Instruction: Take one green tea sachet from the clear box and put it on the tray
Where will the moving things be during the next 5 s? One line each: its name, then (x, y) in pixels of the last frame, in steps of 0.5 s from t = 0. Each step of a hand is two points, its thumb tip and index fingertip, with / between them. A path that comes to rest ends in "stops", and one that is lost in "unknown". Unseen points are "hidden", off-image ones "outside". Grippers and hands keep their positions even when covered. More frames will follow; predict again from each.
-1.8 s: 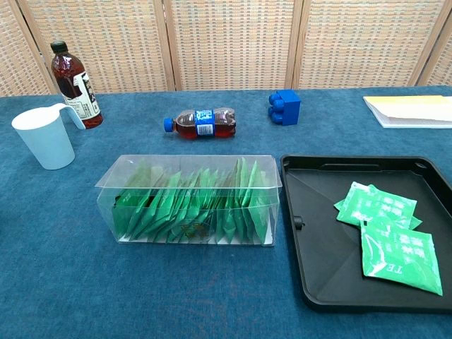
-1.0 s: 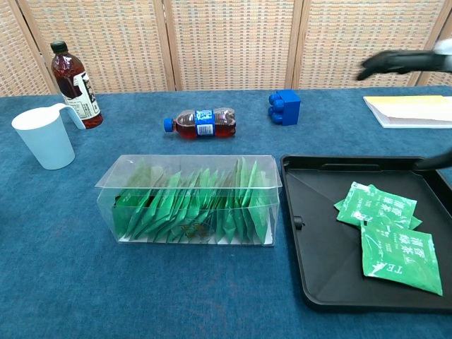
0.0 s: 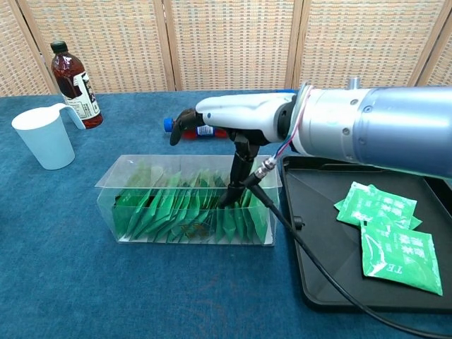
clear plastic box lid: (191, 172) (191, 162) (192, 139) (194, 130) (198, 138) stops
five-fingered robot hand: (220, 205)/(173, 143) (210, 182)/(182, 151) (205, 136)/(186, 116) (207, 108)/(194, 95) (211, 107)/(201, 99) (204, 130)/(190, 123) (212, 169)/(189, 157) (229, 178)/(205, 166) (231, 189)/(208, 178) (230, 193)/(209, 183) (227, 189)/(209, 184)

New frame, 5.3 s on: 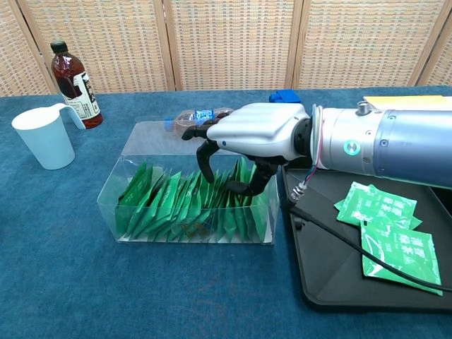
five-fingered robot hand: (227, 185)/(212, 182) (228, 189)/(206, 182) (230, 189)/(208, 182) (239, 203)/(203, 177) (242, 198)/(204, 170) (239, 202)/(203, 174) (240, 199)/(204, 172) (243, 194)/(209, 169) (236, 193)/(209, 174) (228, 187)/(211, 176) (230, 186)/(220, 180)

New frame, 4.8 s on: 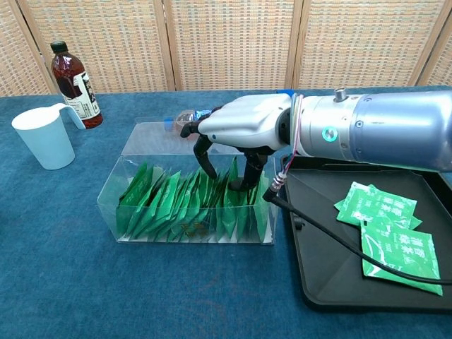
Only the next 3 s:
green tea sachet: (230, 198) (230, 198) (230, 190) (238, 155) (291, 119) (365, 155) (339, 193)
five-fingered robot hand: (230, 186)/(215, 177) (229, 185)/(225, 182) (228, 177)/(224, 173) (237, 140)/(235, 137) (293, 97)/(291, 93) (390, 131)/(375, 113) (443, 165)/(374, 88)

